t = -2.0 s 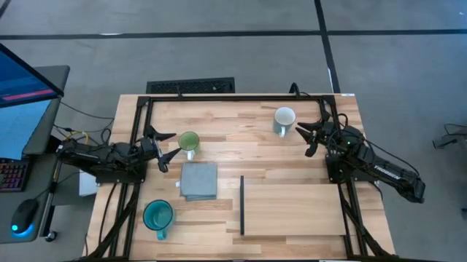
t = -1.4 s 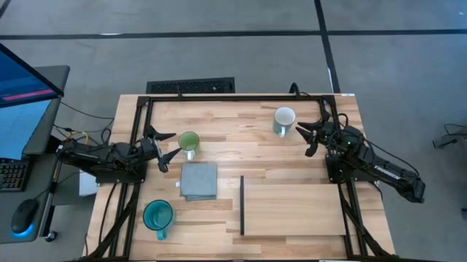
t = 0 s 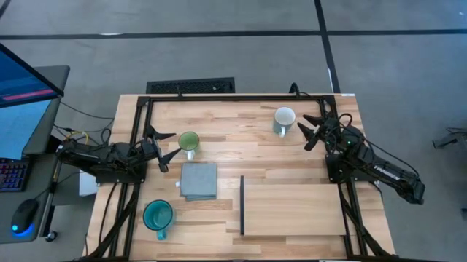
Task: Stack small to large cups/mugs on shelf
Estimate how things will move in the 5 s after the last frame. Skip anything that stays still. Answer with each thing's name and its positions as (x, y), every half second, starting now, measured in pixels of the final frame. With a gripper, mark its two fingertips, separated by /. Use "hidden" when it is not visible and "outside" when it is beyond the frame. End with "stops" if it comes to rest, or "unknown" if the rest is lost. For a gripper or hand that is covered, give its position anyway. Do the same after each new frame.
white mug: (284, 121) (284, 121) (284, 121) (284, 121) (284, 121) (284, 121) (283, 121) (282, 122) (281, 124) (283, 132) (289, 148)
robot's right gripper: (297, 123)/(303, 115) (308, 114)/(314, 105) (299, 105)/(306, 95) (291, 111)/(297, 101) (290, 104)/(297, 97) (285, 114)/(290, 105) (283, 114)/(285, 107) (282, 112)/(283, 111) (282, 114)/(283, 113) (282, 118)/(282, 117) (290, 137)/(290, 136)

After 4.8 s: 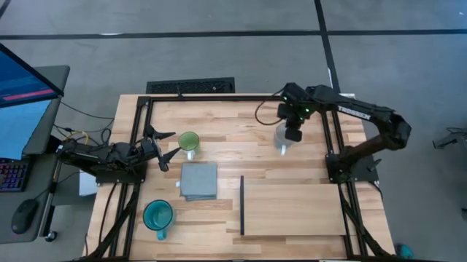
white mug: (285, 138) (297, 163) (310, 182) (326, 199) (332, 208) stops
robot's right gripper: (286, 127)/(286, 126) (299, 152)/(299, 151) (314, 169)/(314, 168) (331, 188)/(331, 187) (333, 197)/(333, 195) (333, 198)/(332, 191) (330, 195)/(329, 190) (326, 198)/(325, 193) (327, 199)/(326, 194) (327, 199)/(326, 194) (330, 202)/(327, 190)

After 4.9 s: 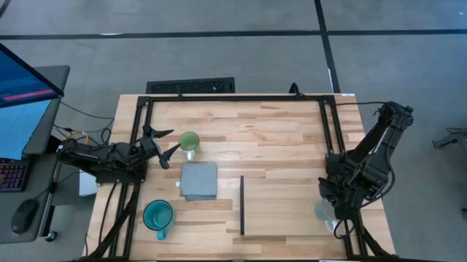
robot's left gripper: (174, 131)/(180, 144) (174, 131)/(180, 144) (174, 131)/(180, 144) (174, 131)/(180, 144) (174, 131)/(180, 144) (173, 130)/(180, 141) (168, 129)/(173, 141) (178, 134)/(183, 146) (184, 126)/(189, 138) (181, 123)/(187, 133) (185, 131)/(189, 141)
robot's right gripper: (328, 201)/(326, 190) (335, 199)/(332, 185) (306, 153)/(310, 139) (293, 117)/(300, 105) (271, 116)/(275, 105) (264, 124)/(266, 113) (265, 121)/(268, 111) (265, 122)/(268, 111) stops

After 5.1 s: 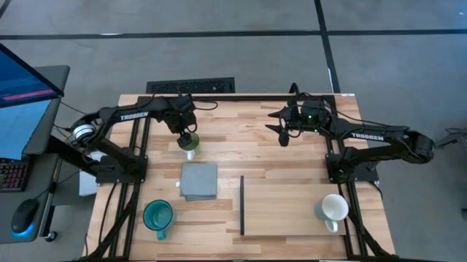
small green and white mug: (189, 144) (189, 144) (189, 144) (189, 144) (190, 143) (192, 140) (205, 133) (223, 132) (243, 134) (258, 145) (261, 152)
robot's left gripper: (184, 130)/(188, 141) (187, 126)/(191, 137) (187, 125)/(192, 135) (188, 125)/(192, 136) (187, 127)/(190, 133) (189, 130)/(189, 130) (201, 124)/(201, 124) (220, 119)/(220, 119) (239, 122)/(239, 122) (262, 133)/(262, 133) (260, 141)/(260, 141)
robot's right gripper: (266, 125)/(268, 115) (266, 125)/(268, 115) (266, 127)/(269, 116) (266, 127)/(269, 116) (266, 127)/(269, 117) (266, 127)/(269, 117) (267, 128)/(269, 117) (268, 128)/(271, 118) (282, 126)/(286, 117) (293, 131)/(297, 121) (294, 130)/(298, 121)

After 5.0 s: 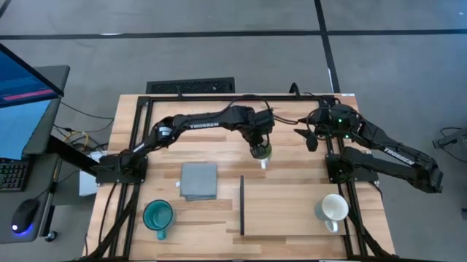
robot's left gripper: (260, 141)/(260, 141) (257, 144)/(257, 144) (259, 143)/(260, 145) (260, 142)/(261, 145) (261, 142)/(264, 149) (258, 130)/(262, 142) (242, 104)/(247, 120) (215, 119)/(221, 134) (199, 131)/(204, 145) (193, 136)/(198, 149) (191, 139)/(196, 152)
robot's right gripper: (294, 130)/(298, 121) (294, 130)/(298, 121) (294, 130)/(298, 121) (294, 130)/(298, 121) (294, 130)/(298, 121) (294, 131)/(298, 121) (294, 131)/(298, 121) (294, 131)/(298, 121) (294, 131)/(298, 121) (284, 134)/(287, 124) (270, 136)/(270, 125)

